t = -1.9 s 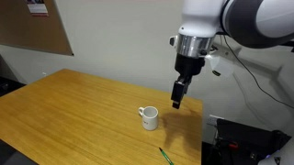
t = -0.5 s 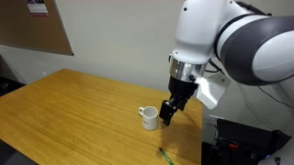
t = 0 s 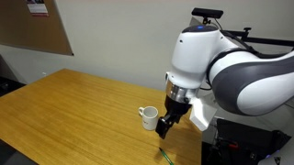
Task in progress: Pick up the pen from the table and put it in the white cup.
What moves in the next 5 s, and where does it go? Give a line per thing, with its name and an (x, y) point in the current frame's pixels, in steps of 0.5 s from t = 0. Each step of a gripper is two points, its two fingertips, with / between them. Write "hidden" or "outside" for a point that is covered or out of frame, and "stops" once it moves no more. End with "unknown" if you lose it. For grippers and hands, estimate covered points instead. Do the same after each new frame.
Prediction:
gripper: (175, 122)/(162, 136) (176, 125)/(163, 139) (176, 130)/(162, 143) (173, 144)/(159, 157) (174, 147)/(159, 159) (175, 151)/(160, 161) (174, 155)/(159, 163) (174, 157)/outside (174, 158)/outside (171, 160)/(165, 163) (168, 162)/(166, 163)

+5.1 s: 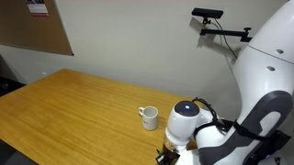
green pen: (166, 160) (166, 158) (167, 140) (164, 130) (162, 121) (161, 111) (160, 105) (161, 100) (161, 98) stops
gripper: (167, 162)/(165, 163) (168, 160)/(165, 162) (168, 139)/(166, 141) (165, 130)/(163, 131) (163, 120)/(161, 122) (162, 110)/(160, 111) (161, 105)/(158, 106) (163, 99)/(160, 99) (161, 98)/(159, 98) (161, 98)/(159, 98) (161, 95)/(158, 96)

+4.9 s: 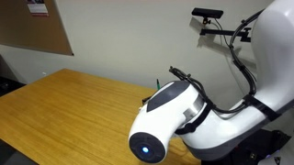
green pen: (160, 96) (156, 91) (155, 89) (159, 87) (157, 88) (155, 90) (153, 92) (152, 96) (150, 99) (150, 104) hidden
gripper: (161, 96)/(158, 96) (156, 90)/(154, 91) (156, 88)/(154, 89) (160, 86)/(157, 87) (161, 85)/(158, 86) (157, 86)/(154, 86) (154, 91)/(151, 91) (152, 95)/(150, 95) (151, 97)/(148, 97) (150, 100)/(148, 101) (153, 102)/(142, 103)

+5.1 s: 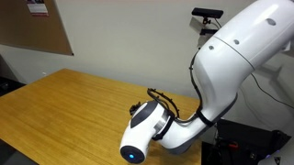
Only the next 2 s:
gripper: (153, 102)/(141, 104) (153, 95)/(136, 96) (146, 89)/(128, 92) (138, 98)/(119, 106) (138, 116)/(121, 130)

